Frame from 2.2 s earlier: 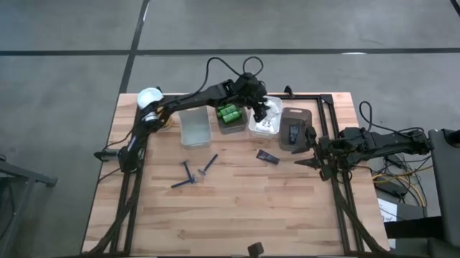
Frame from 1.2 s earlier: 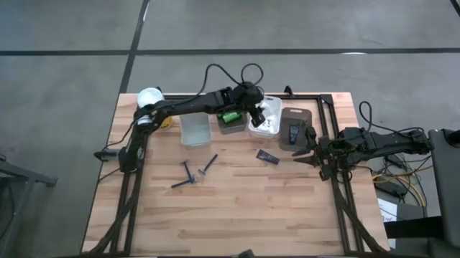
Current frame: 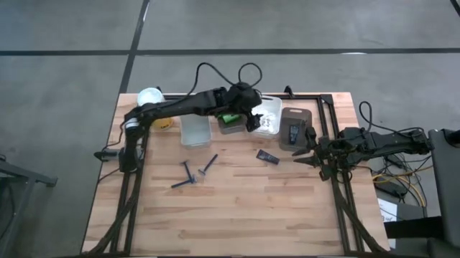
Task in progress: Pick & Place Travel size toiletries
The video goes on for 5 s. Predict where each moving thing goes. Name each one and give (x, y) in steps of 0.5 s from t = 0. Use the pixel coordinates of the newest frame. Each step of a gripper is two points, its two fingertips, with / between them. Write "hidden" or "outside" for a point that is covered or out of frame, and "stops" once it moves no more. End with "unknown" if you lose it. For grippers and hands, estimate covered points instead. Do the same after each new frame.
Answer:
blue disposable razor: (184, 183) (184, 183) (184, 183) (184, 183) (184, 183) (184, 183) (184, 183) (184, 183) (184, 184) (188, 192) (199, 192)
robot's left gripper: (257, 100)/(262, 114) (255, 113)/(259, 130) (223, 140)/(226, 156) (185, 162)/(188, 175) (179, 169)/(181, 183) (182, 175)/(183, 188) (183, 178)/(184, 188) (183, 182)/(184, 187) (184, 184)/(184, 185) (186, 197)/(185, 198) (201, 197)/(200, 198)

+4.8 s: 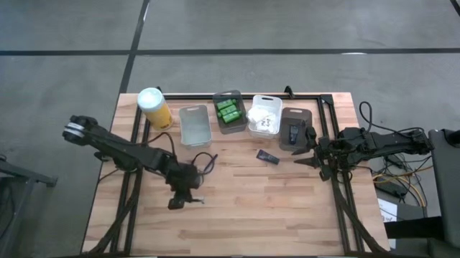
blue disposable razor: (191, 201) (211, 179) (206, 130) (200, 113) (197, 121) (197, 125) stops
robot's left gripper: (191, 201)/(191, 202) (213, 180)/(213, 181) (215, 127)/(215, 128) (198, 105)/(199, 105) (195, 123)/(195, 123) (195, 124)/(197, 125) (195, 121)/(200, 124) (201, 115)/(206, 119) (212, 126)/(215, 132) (214, 159)/(216, 166) (212, 161)/(216, 167)

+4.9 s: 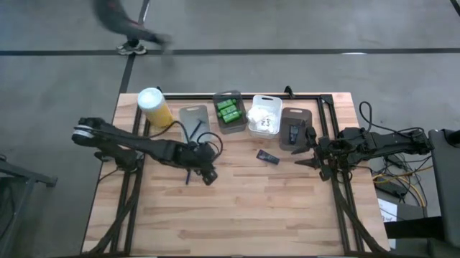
blue disposable razor: hidden hidden (209, 165) (210, 165) (211, 165) (219, 161) (224, 155) (223, 143) (207, 123) (198, 122) (198, 129)
robot's left gripper: (212, 163)/(216, 169) (210, 159)/(216, 164) (210, 159)/(215, 164) (211, 161)/(214, 165) (215, 167)/(215, 167) (226, 159)/(226, 159) (227, 152)/(228, 153) (225, 140)/(226, 141) (215, 122)/(215, 122) (200, 119)/(201, 119) (196, 123)/(197, 123)

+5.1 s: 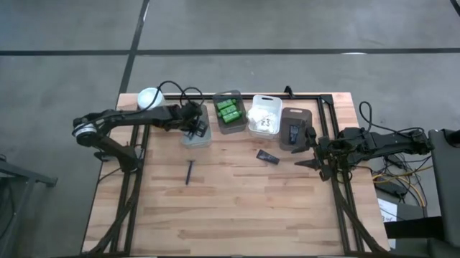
robot's left gripper: (195, 124)/(196, 124) (194, 125)/(198, 126) (201, 114)/(206, 117) (211, 118)/(215, 123) (207, 153)/(211, 157) (194, 171)/(199, 174) (190, 177)/(196, 178) (186, 171)/(192, 173) (188, 170)/(194, 172) stops

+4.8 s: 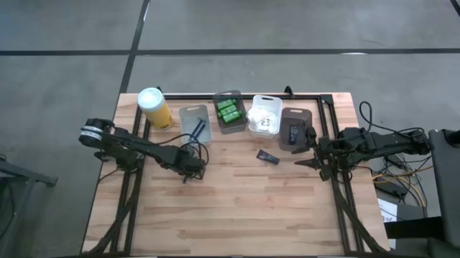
blue disposable razor: (188, 171) (197, 168) (205, 165) (214, 159) (210, 141) (200, 120) (195, 116) (195, 127) (197, 132) stops
robot's left gripper: (189, 172)/(191, 173) (191, 173)/(192, 174) (203, 171)/(203, 171) (217, 160)/(218, 160) (217, 146)/(217, 147) (200, 116)/(201, 117) (192, 112)/(193, 112) (195, 125)/(196, 125) (196, 124)/(199, 125) (197, 119)/(202, 121) (192, 107)/(197, 110)

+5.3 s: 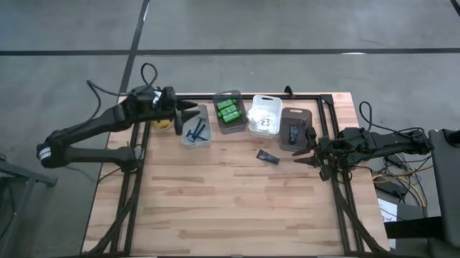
robot's left gripper: (197, 105)/(199, 111) (200, 124)/(198, 133) (197, 133)/(196, 141) (196, 138)/(194, 146) stops
robot's right gripper: (294, 161)/(292, 156) (293, 160)/(292, 157) (293, 160)/(292, 157) (294, 161)/(292, 156) (294, 162)/(292, 155) (295, 164)/(291, 155) (288, 166)/(287, 159) (272, 160)/(275, 148) (267, 166)/(271, 153) stops

